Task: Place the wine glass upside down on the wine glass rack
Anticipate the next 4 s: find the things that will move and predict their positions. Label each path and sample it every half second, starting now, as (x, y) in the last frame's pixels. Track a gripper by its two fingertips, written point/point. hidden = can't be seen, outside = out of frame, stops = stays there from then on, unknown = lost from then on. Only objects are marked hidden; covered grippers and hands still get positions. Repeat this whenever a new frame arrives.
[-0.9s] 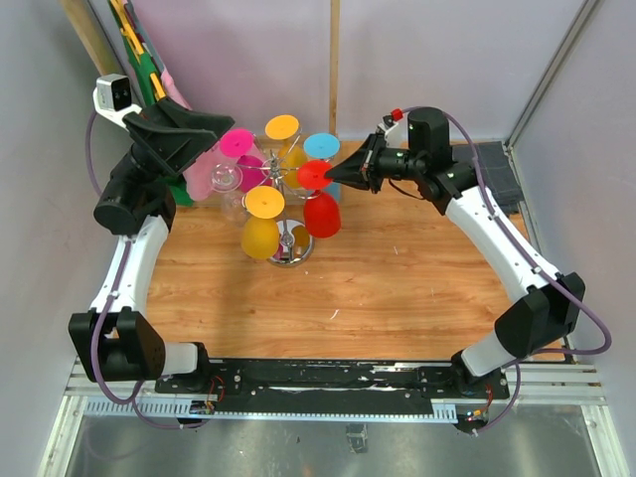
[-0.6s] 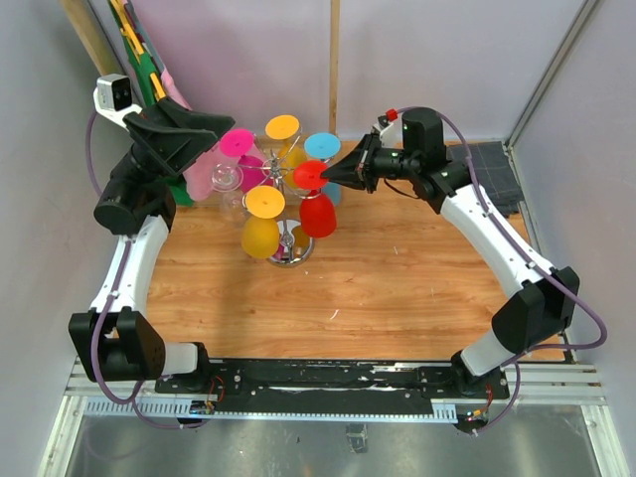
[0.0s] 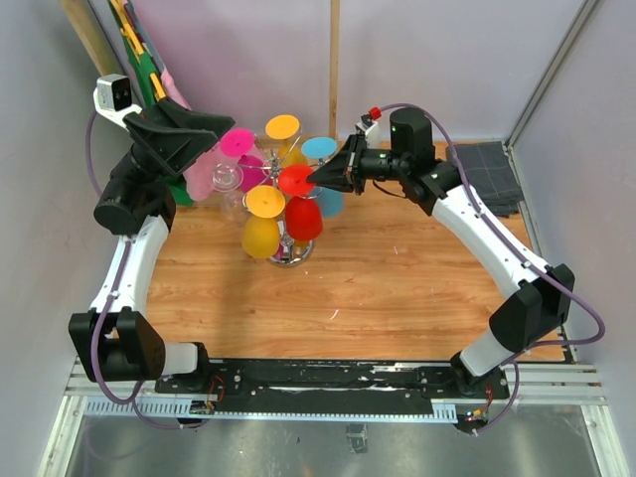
red plastic wine glass: (301, 205) (302, 212) (317, 206) (319, 208) (312, 213) stops
robot's left gripper: (231, 118)/(214, 130) (231, 119)/(214, 131) (232, 121)/(214, 133) (232, 121)/(214, 133) (233, 123)/(217, 135) (236, 125)/(224, 138) (237, 121)/(239, 128) stops
robot's right gripper: (307, 180)/(308, 181) (309, 187)/(309, 188) (325, 182)/(326, 183) (330, 183)/(330, 184) (331, 185)/(333, 189) (351, 175)/(356, 184) (385, 151)/(402, 160) (392, 146)/(417, 155) (400, 142)/(428, 152)

